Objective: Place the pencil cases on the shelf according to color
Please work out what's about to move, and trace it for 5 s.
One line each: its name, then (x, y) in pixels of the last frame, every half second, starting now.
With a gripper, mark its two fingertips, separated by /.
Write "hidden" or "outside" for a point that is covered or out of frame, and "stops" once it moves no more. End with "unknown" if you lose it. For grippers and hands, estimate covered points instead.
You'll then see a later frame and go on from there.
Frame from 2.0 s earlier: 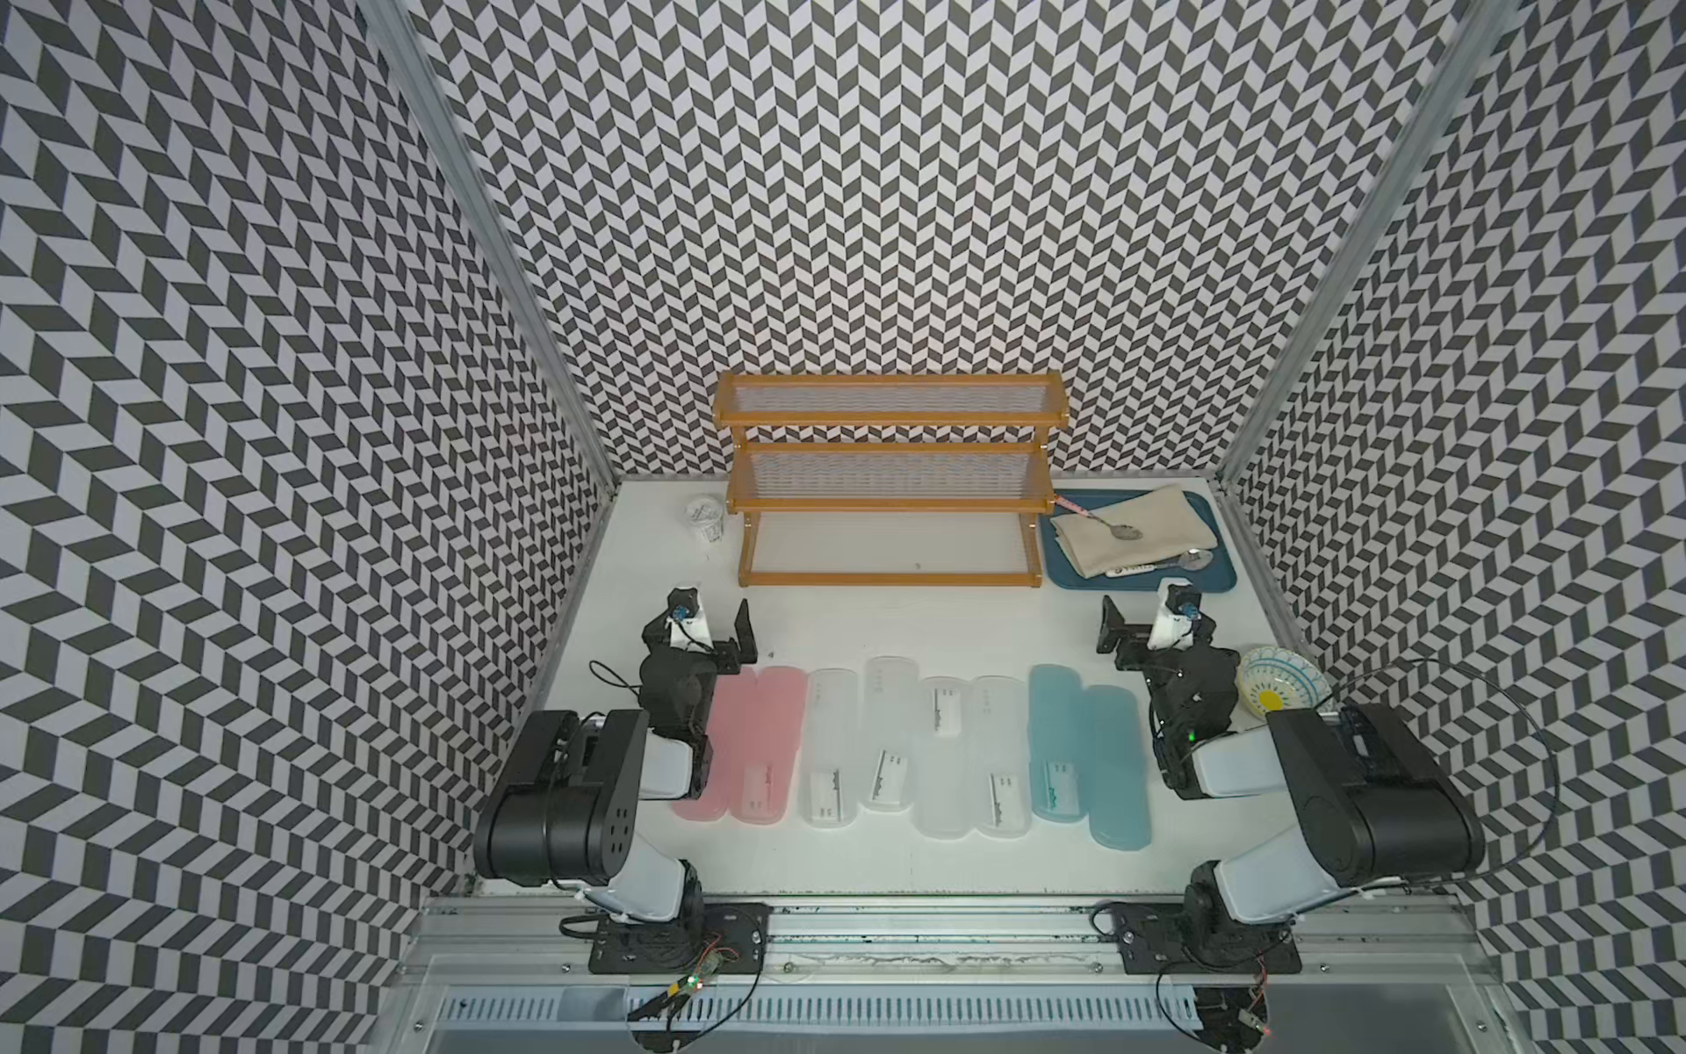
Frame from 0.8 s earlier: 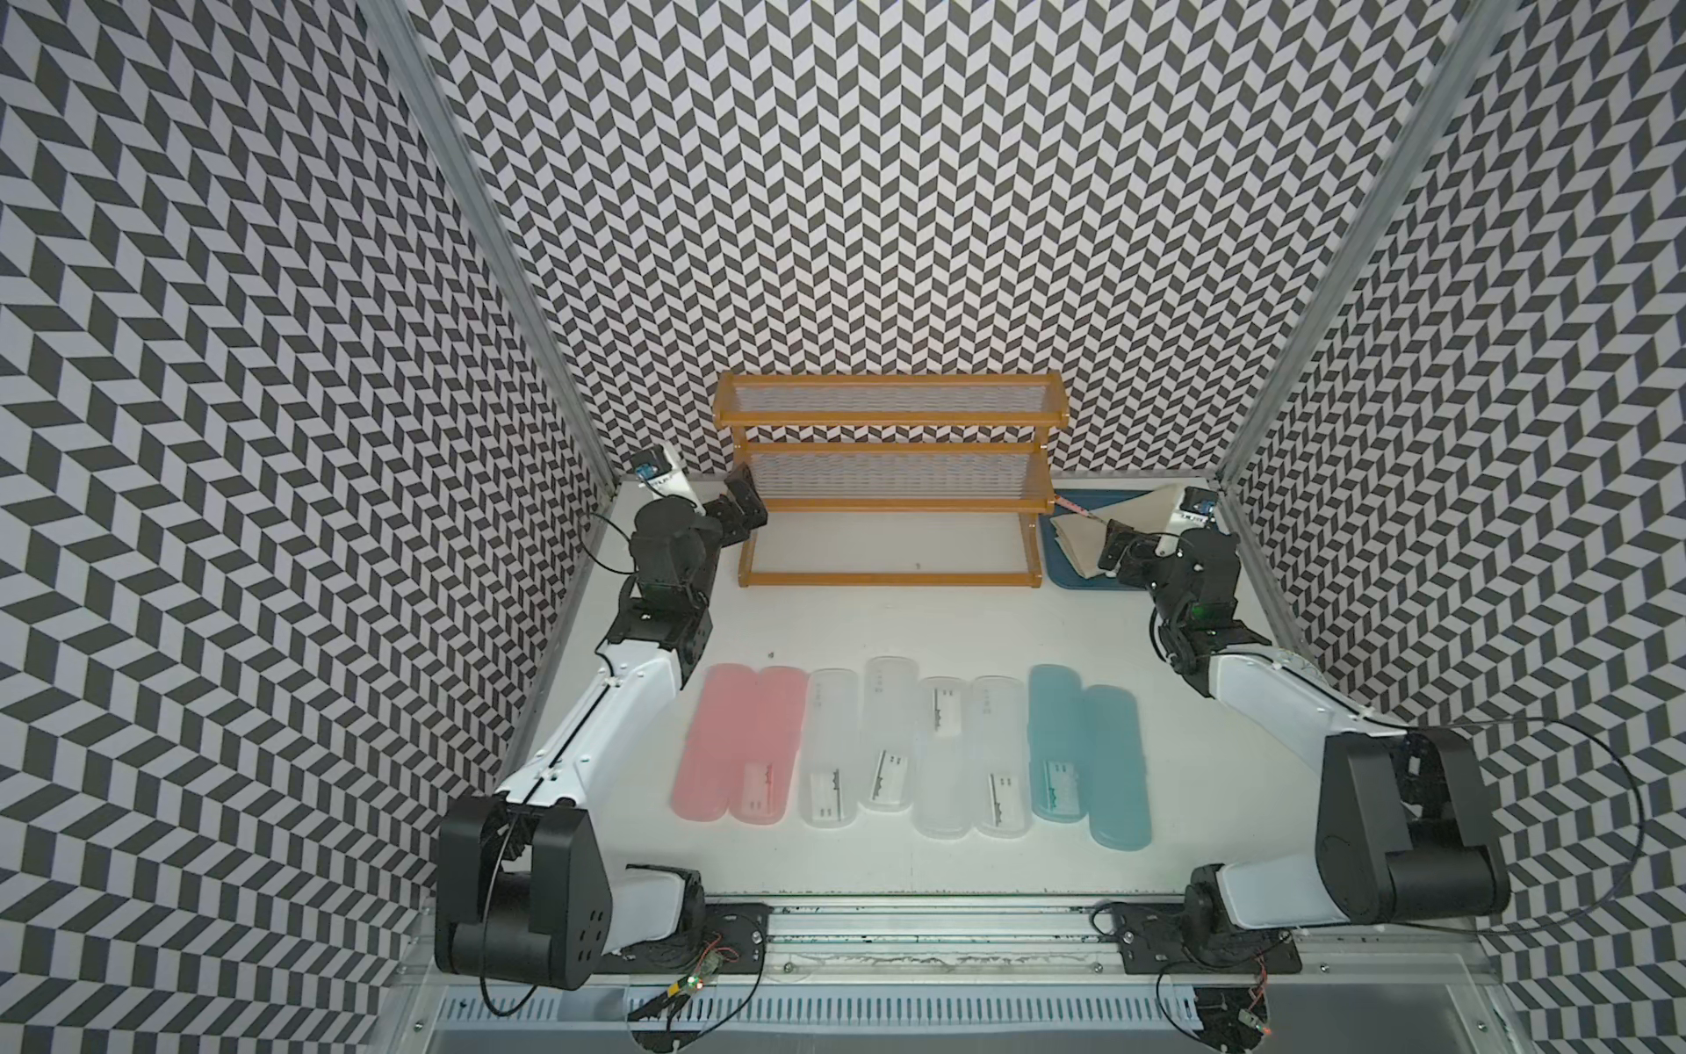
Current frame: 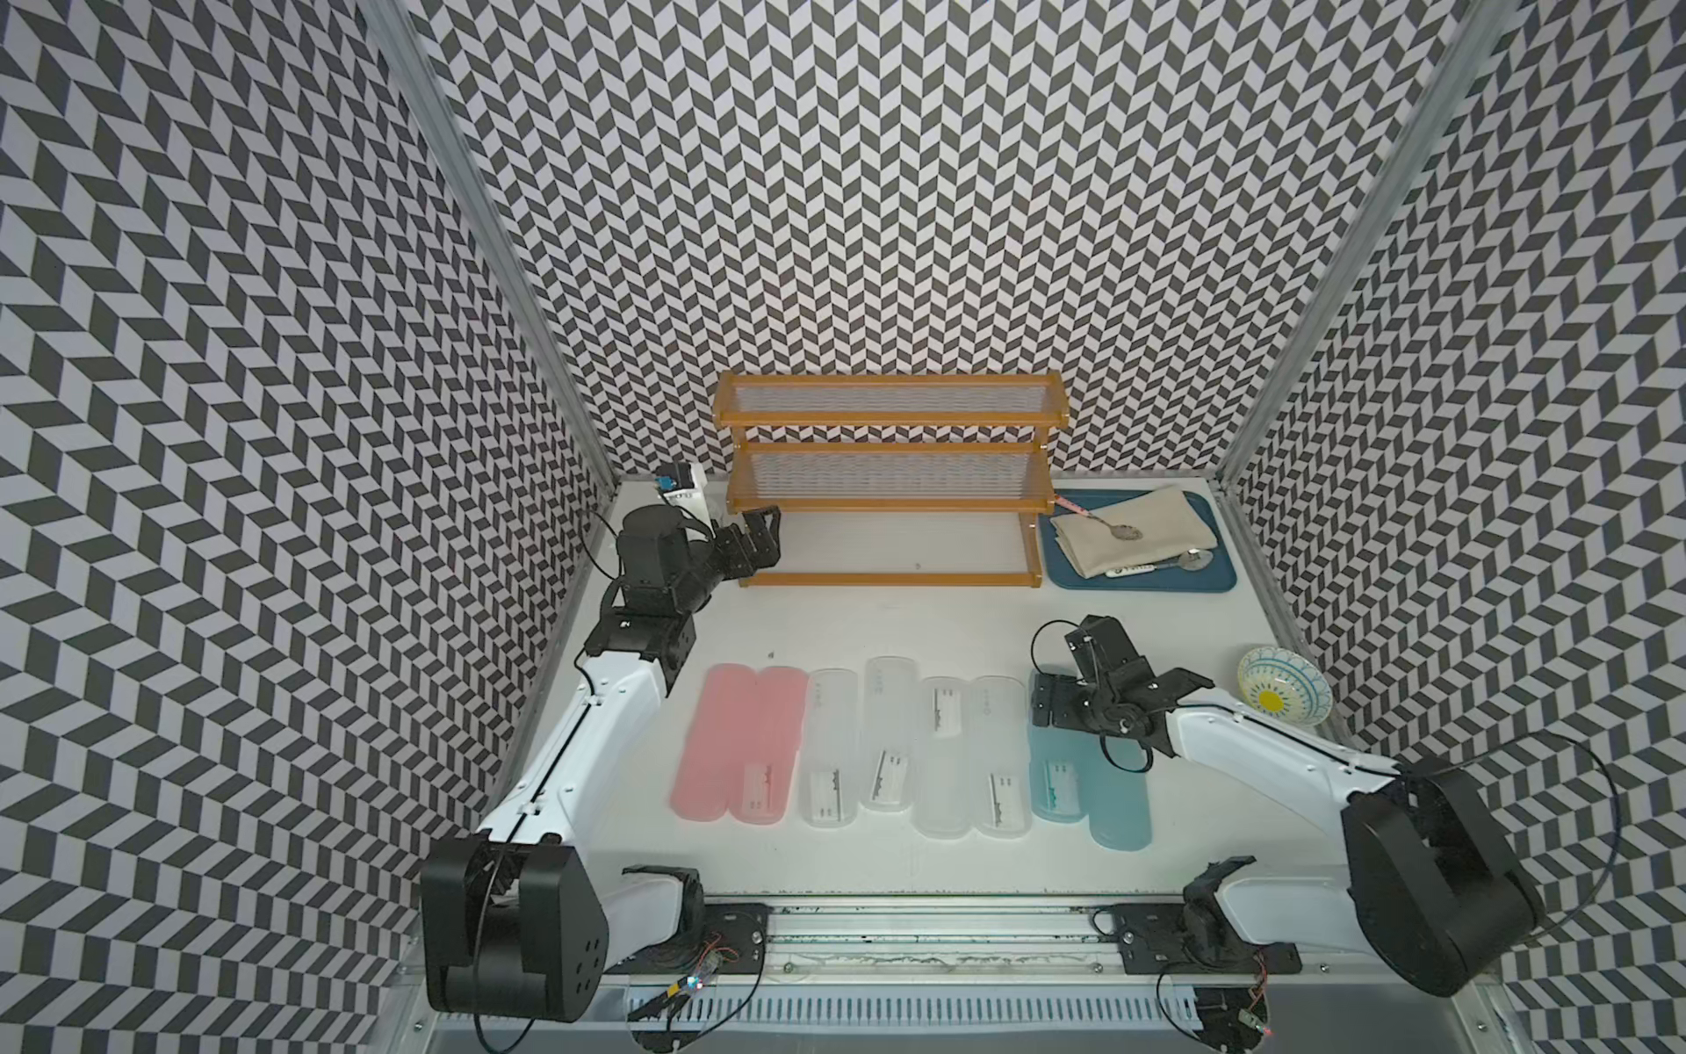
teal pencil case with label: (1056, 743) (1054, 741) (1051, 723) (1048, 700) (1046, 680) (1046, 680) (1046, 680) (1046, 682) (1048, 685) (1040, 632) (1019, 518)
robot's left gripper: (719, 523)/(779, 511) (726, 527)/(784, 515) (730, 528)/(786, 515) (734, 534)/(789, 521) (736, 546)/(790, 531) (742, 545)/(794, 530) (746, 547)/(797, 533) (745, 548)/(797, 533) (745, 547)/(797, 533) (757, 510)/(814, 504) (783, 445)/(840, 449)
robot's right gripper: (1032, 701)/(1094, 709) (1018, 698)/(1073, 704) (1018, 688)/(1071, 690) (1016, 655)/(1067, 656) (1027, 633)/(1083, 632) (1026, 703)/(1082, 699) (1023, 706)/(1075, 702) (1023, 704)/(1080, 702) (1027, 712)/(1077, 710) (1023, 670)/(1074, 667) (997, 565)/(1049, 559)

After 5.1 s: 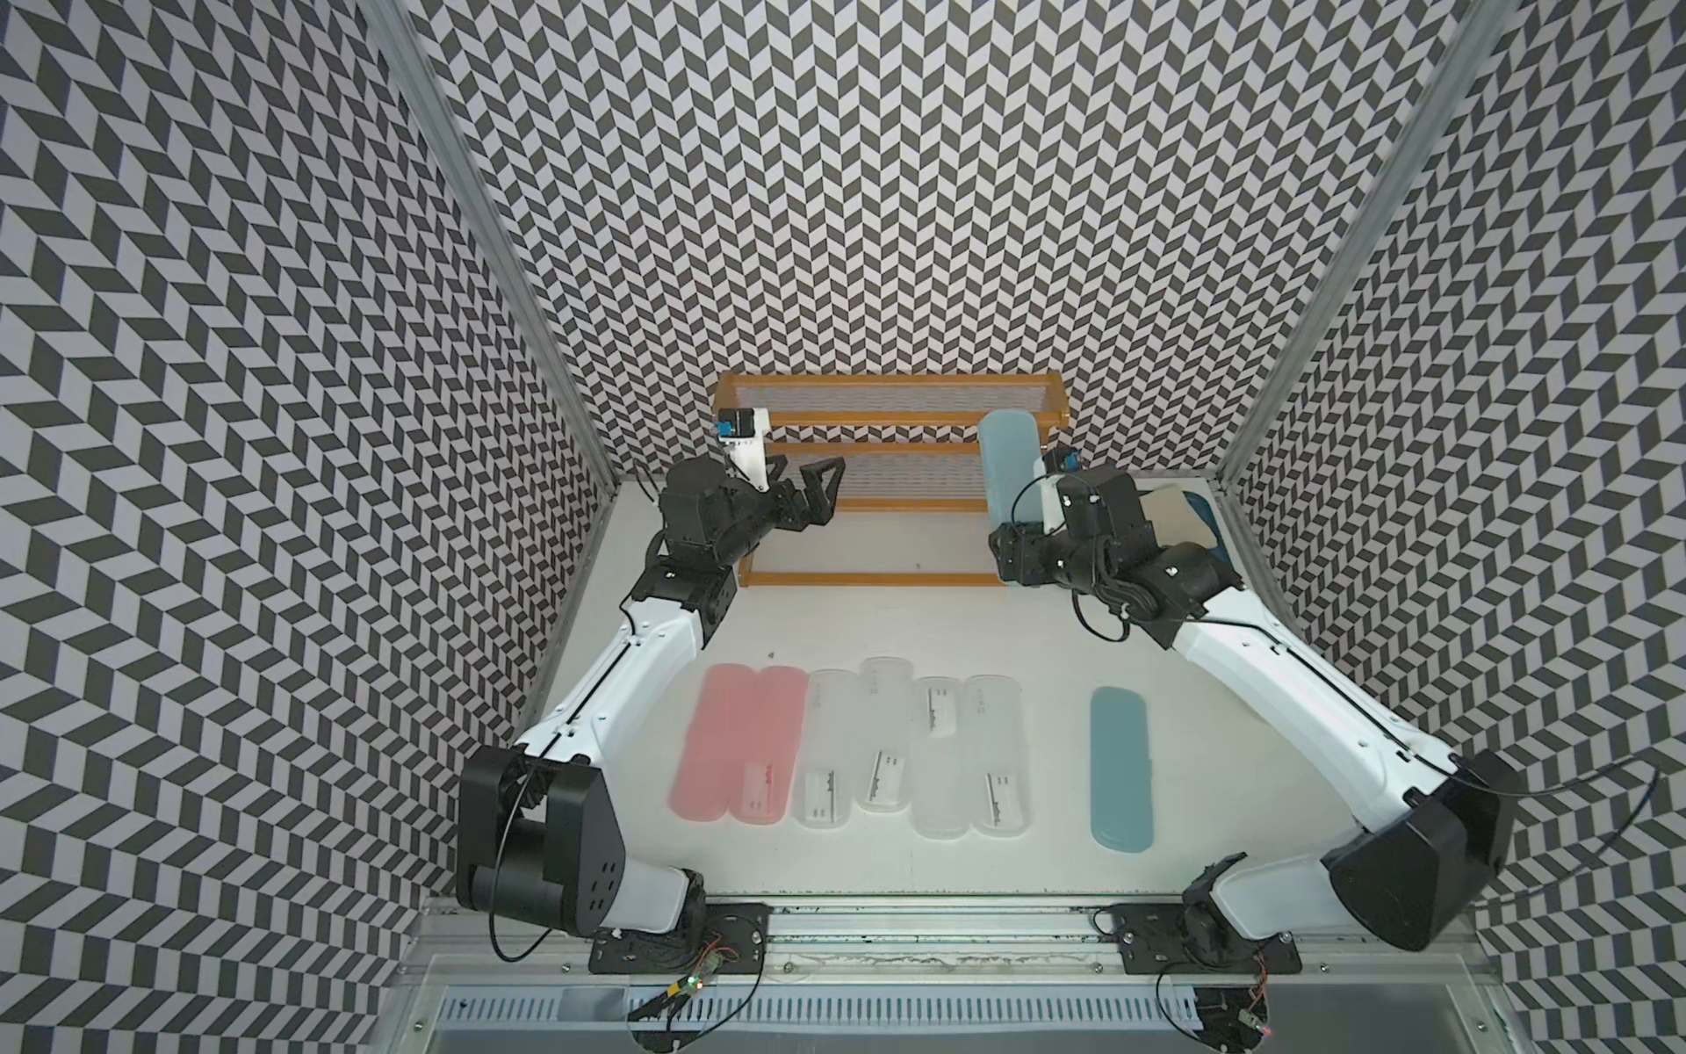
teal pencil case with label: (1014, 493) (1005, 374) (1012, 368) (1020, 385) stops
plain teal pencil case: (1120, 769) (1120, 769) (1120, 769) (1120, 769) (1120, 769) (1120, 769) (1120, 769) (1120, 769) (1108, 765) (1089, 759) (1085, 759)
robot's left gripper: (786, 458)/(843, 462) (792, 470)/(849, 477) (809, 475)/(867, 485) (807, 474)/(866, 485) (807, 480)/(866, 490) (805, 486)/(865, 496) (815, 494)/(873, 505) (847, 506)/(903, 522) stops
robot's right gripper: (992, 538)/(1045, 533) (976, 411)/(1028, 411) (1000, 385)/(1050, 388) (1006, 386)/(1062, 390) (1004, 387)/(1059, 390) (1048, 405)/(1112, 410) (1068, 593)/(1129, 606) (1068, 700)/(1136, 720) (1073, 722)/(1141, 746) (1041, 705)/(1108, 721) (1046, 719)/(1115, 730)

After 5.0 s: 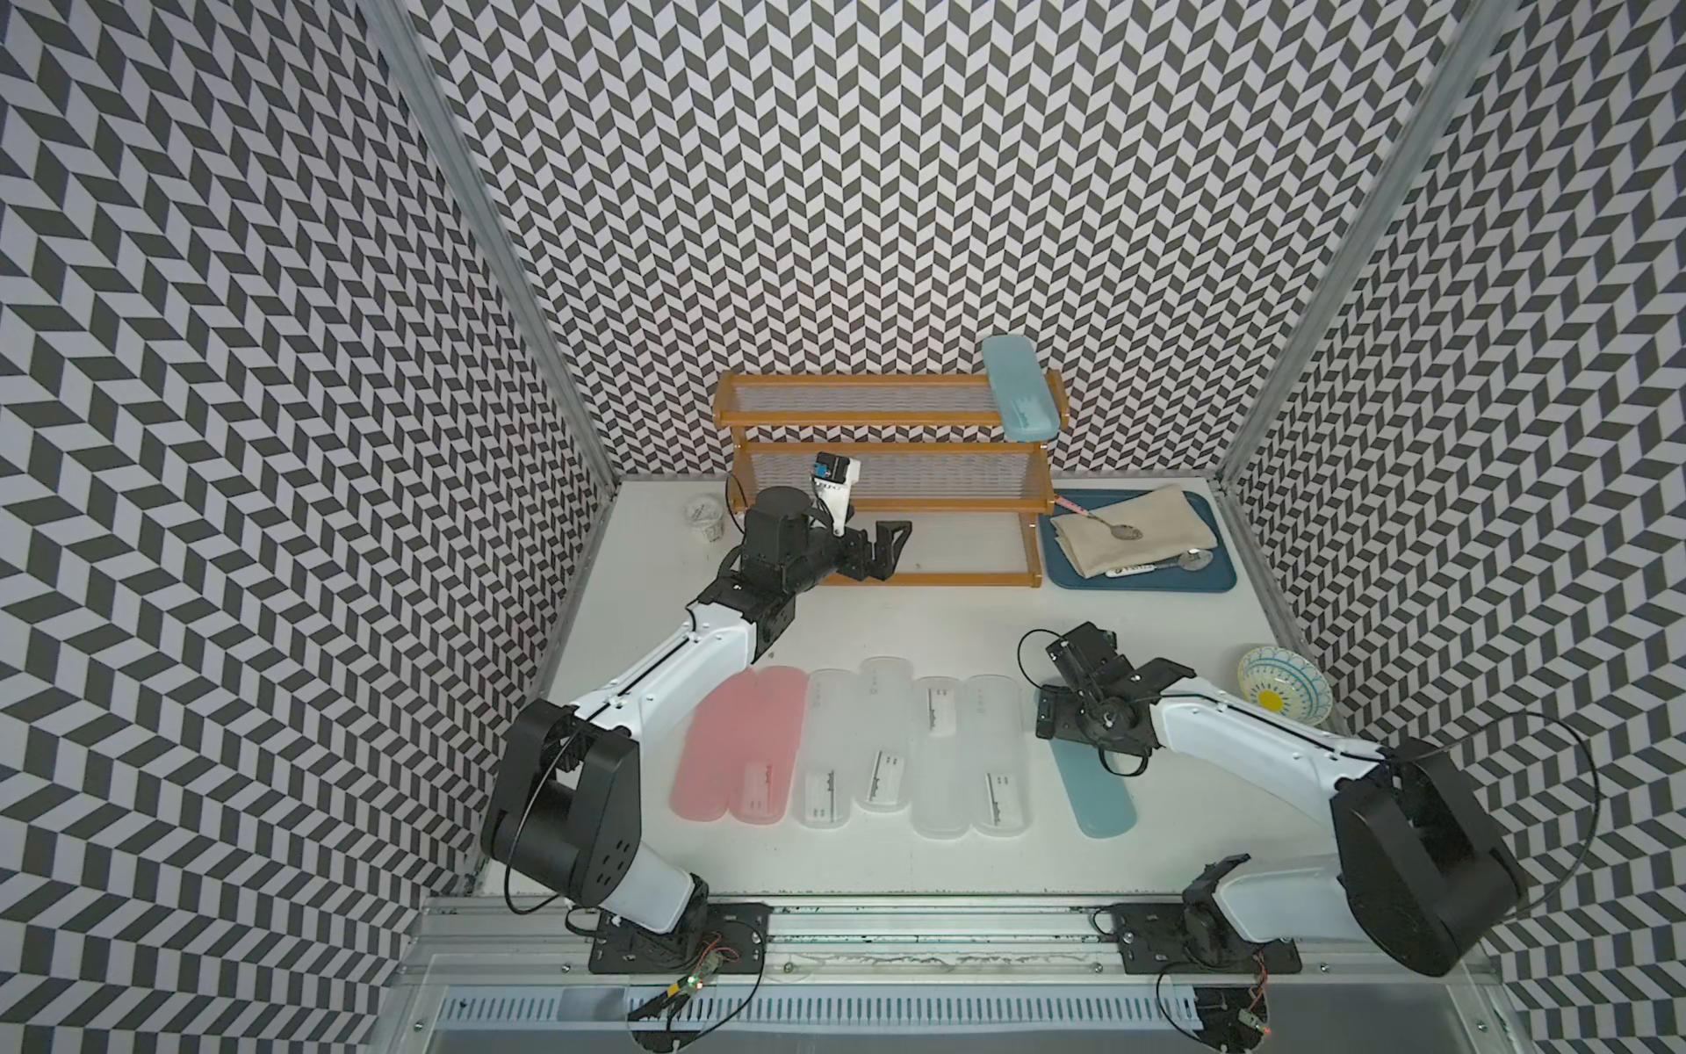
plain teal pencil case: (1085, 759) (1070, 751) (1070, 696) (1070, 696) (1070, 696) (1071, 695) (1073, 675) (1049, 601) (1020, 596) (964, 580) (962, 483)
robot's left gripper: (856, 509)/(911, 526) (858, 512)/(913, 529) (860, 513)/(915, 530) (864, 515)/(918, 532) (867, 520)/(920, 536) (866, 520)/(919, 535) (861, 517)/(915, 531) (849, 506)/(905, 520) (829, 489)/(886, 502) (822, 478)/(881, 492) (802, 390)/(868, 401)
robot's right gripper: (1046, 719)/(1115, 730) (1044, 719)/(1096, 723) (1036, 652)/(1101, 655) (1047, 712)/(1115, 718) (1039, 734)/(1108, 741) (1040, 740)/(1102, 747) (1045, 724)/(1098, 731) (1025, 652)/(1077, 653) (1001, 647)/(1052, 641) (953, 637)/(1003, 625) (929, 546)/(983, 537)

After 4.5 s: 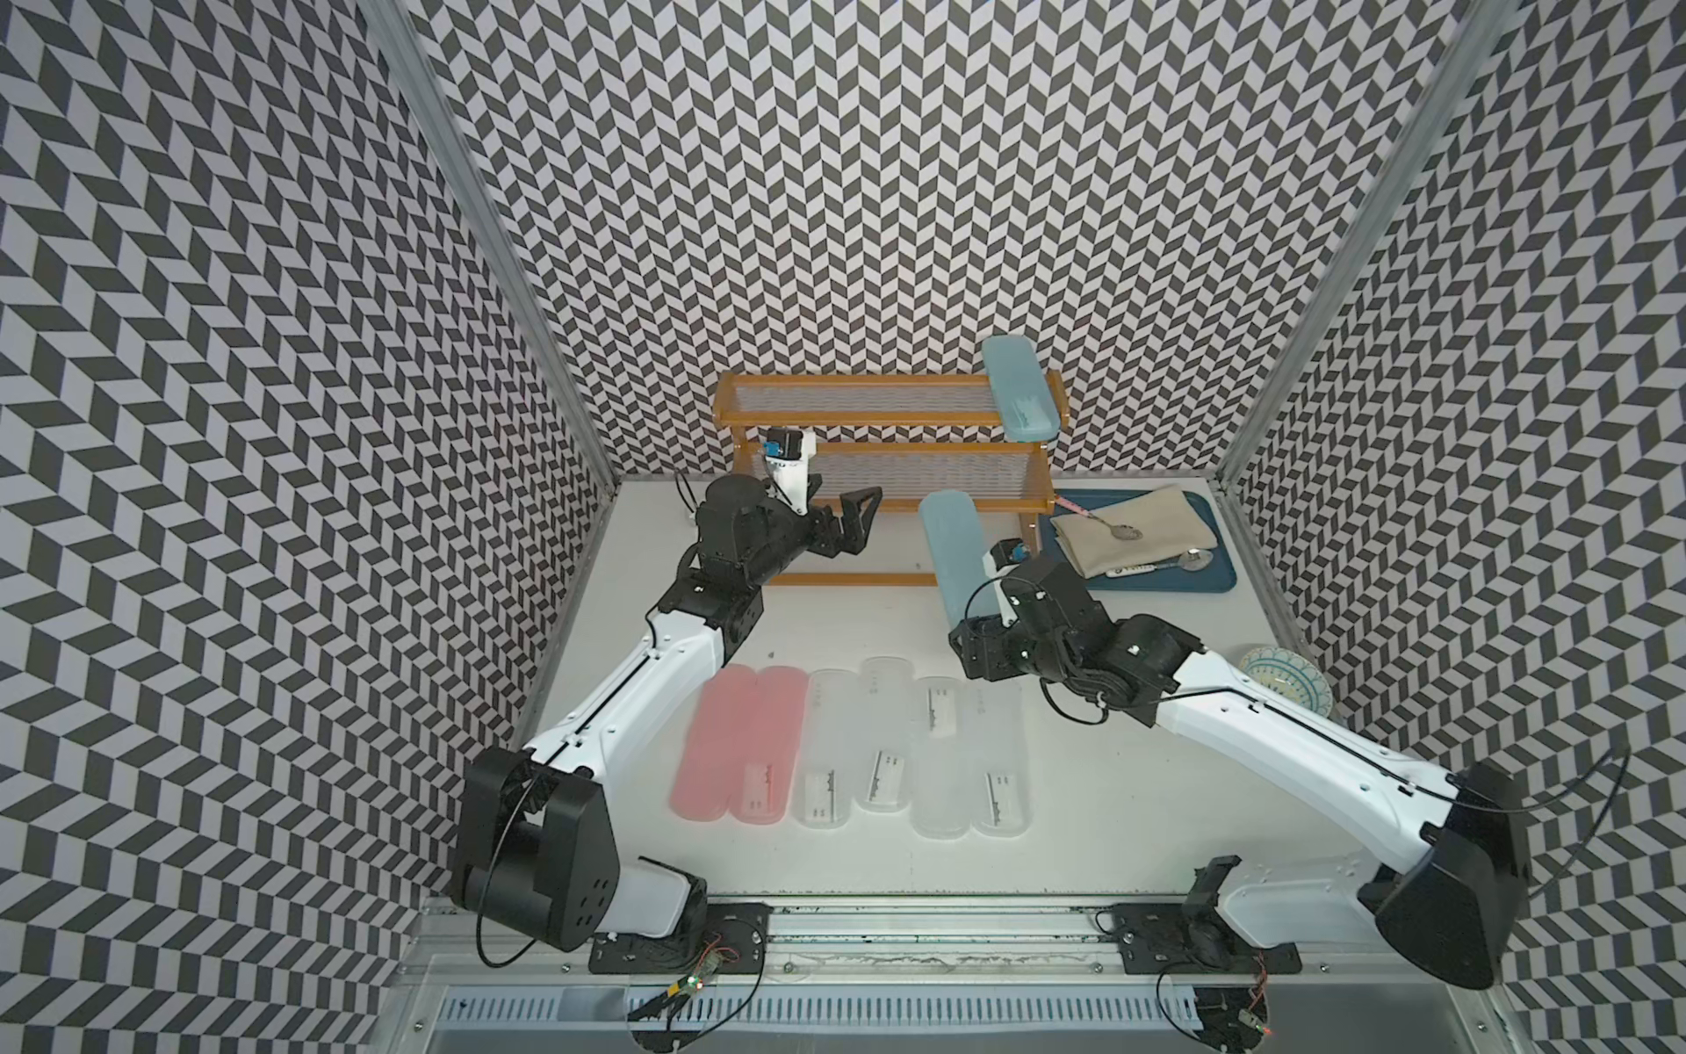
plain teal pencil case: (964, 580) (962, 483) (959, 386) (972, 348) (977, 353) (975, 359) (965, 381) stops
robot's left gripper: (822, 478)/(881, 492) (802, 390)/(868, 401) (812, 452)/(872, 462) (817, 453)/(876, 464) (819, 453)/(877, 464) (819, 453)/(878, 463) (820, 454)/(878, 464) (820, 455)/(878, 465) (821, 457)/(878, 467) stops
robot's right gripper: (953, 637)/(1003, 625) (929, 546)/(983, 537) (934, 438)/(987, 435) (949, 404)/(1000, 404) (952, 411)/(1003, 410) (950, 411)/(1003, 411) (944, 419)/(998, 420) (930, 427)/(989, 429) (985, 430)/(1053, 432) (1008, 621)/(1069, 621) (989, 746)/(1047, 740)

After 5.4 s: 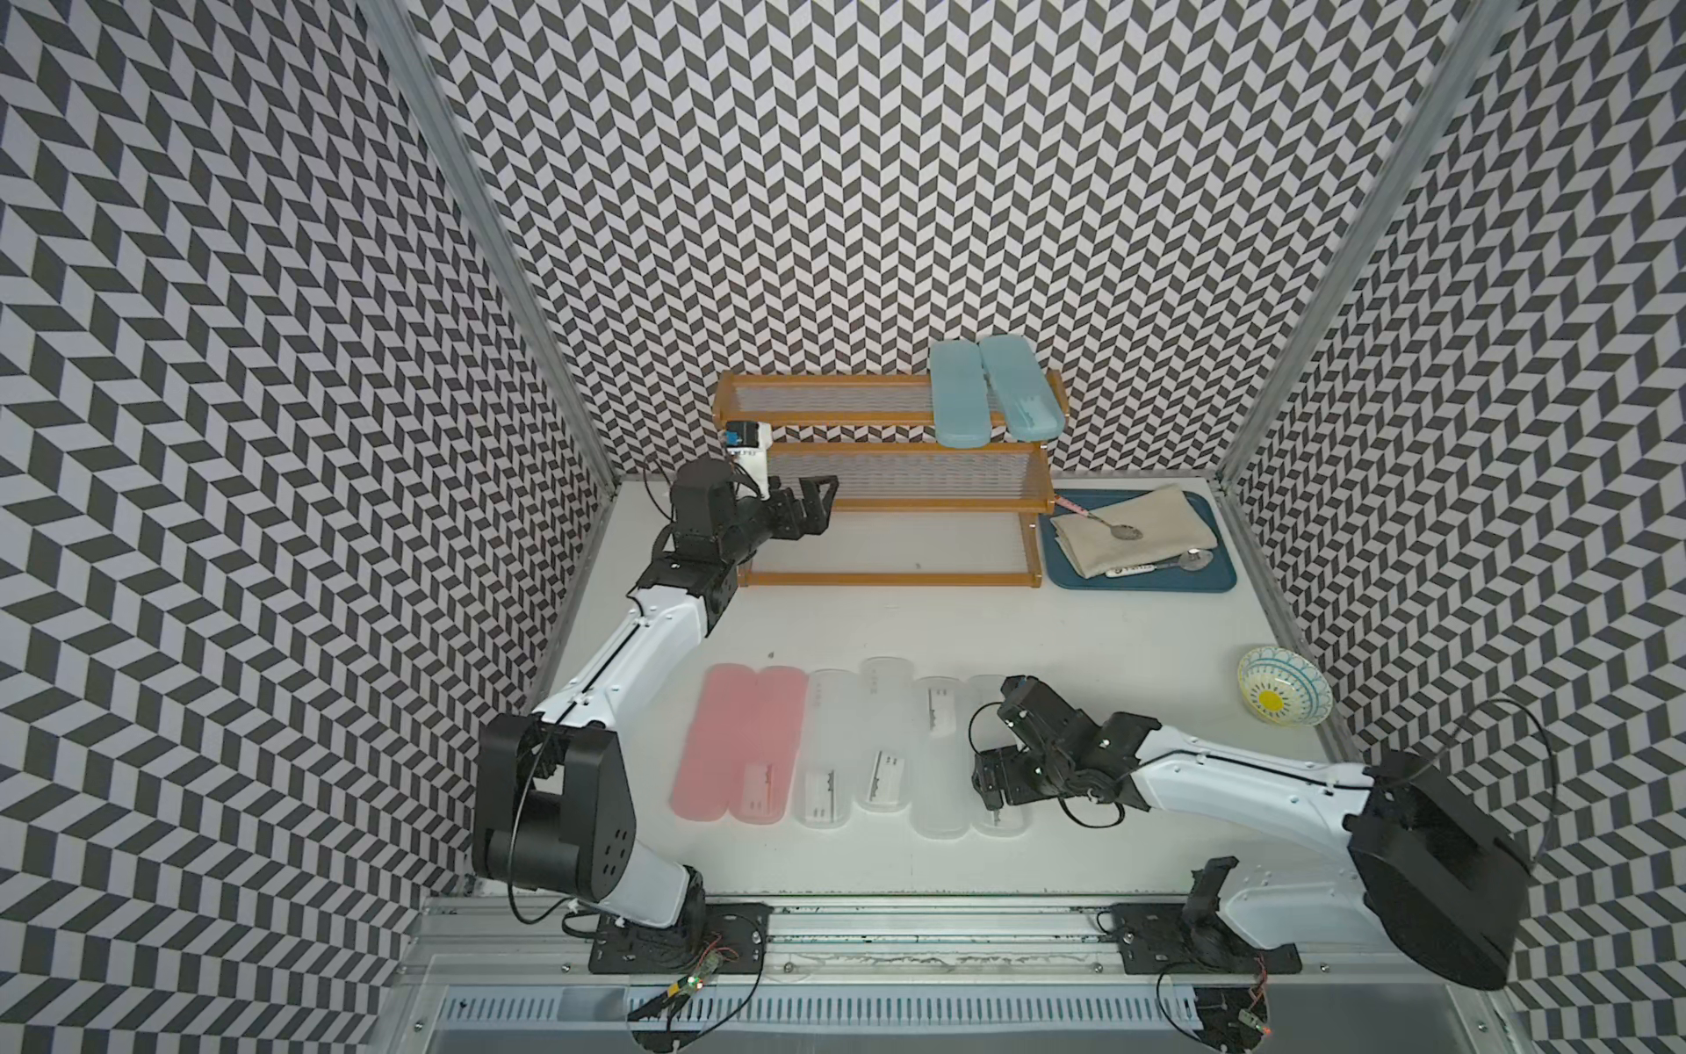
robot's left gripper: (783, 480)/(839, 481) (788, 468)/(841, 471) (792, 476)/(845, 477) (815, 483)/(866, 487) (824, 489)/(878, 495) (810, 545)/(866, 553) (803, 591)/(859, 596) (793, 585)/(849, 589) stops
robot's right gripper: (975, 781)/(1034, 768) (996, 769)/(1062, 767) (992, 769)/(1059, 771) (1012, 800)/(1082, 803) (999, 782)/(1065, 781) (1011, 769)/(1074, 773) (1009, 790)/(1075, 791) (998, 790)/(1060, 793) (1001, 799)/(1068, 800) stops

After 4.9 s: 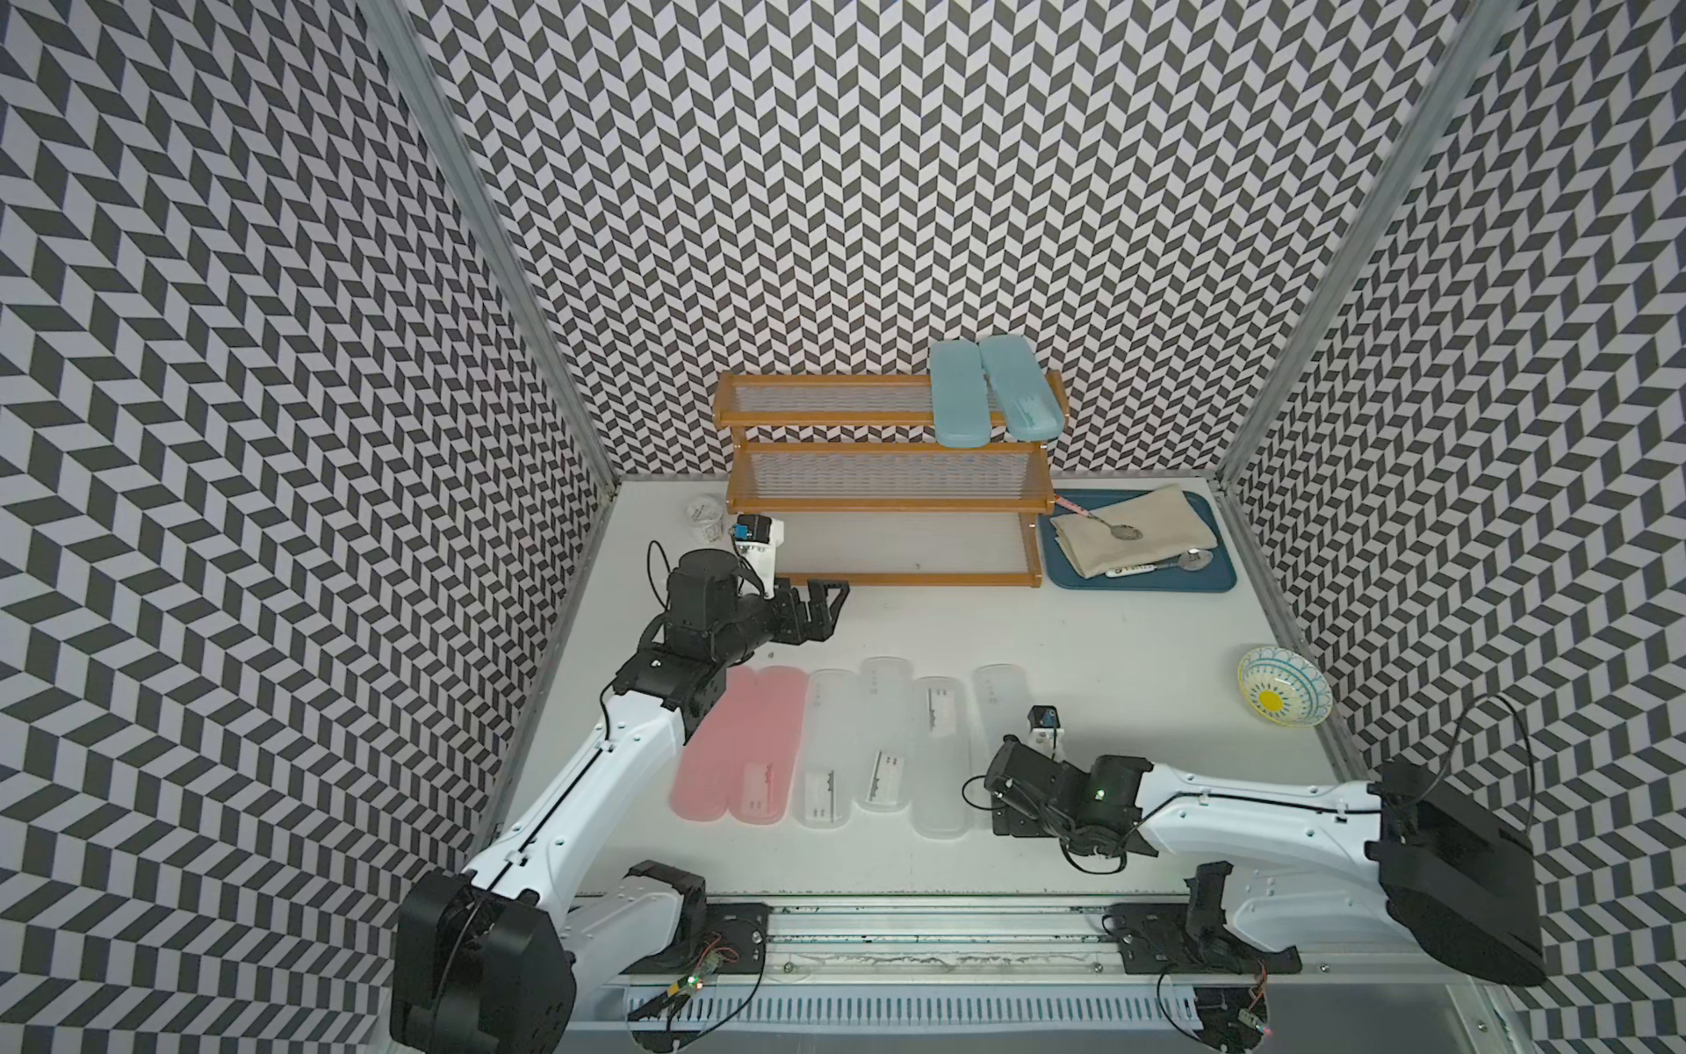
translucent white pencil case: (1012, 743) (1022, 743) (991, 631) (973, 544) (975, 493) stops
robot's left gripper: (791, 582)/(848, 587) (784, 556)/(843, 562) (780, 514)/(839, 517) (780, 518)/(838, 520) (785, 520)/(842, 522) (791, 520)/(846, 522) (794, 520)/(848, 523) (795, 520)/(848, 523) (795, 520)/(848, 523) (795, 521)/(849, 524) (829, 533)/(885, 543)
robot's right gripper: (995, 803)/(1057, 801) (1011, 803)/(1064, 803) (975, 693)/(1029, 695) (955, 578)/(1005, 581) (956, 547)/(1004, 551) (958, 534)/(1005, 539) (952, 519)/(1009, 526) (965, 537)/(1022, 545) (967, 552)/(1002, 557) (955, 530)/(990, 536) (970, 596)/(1021, 605)

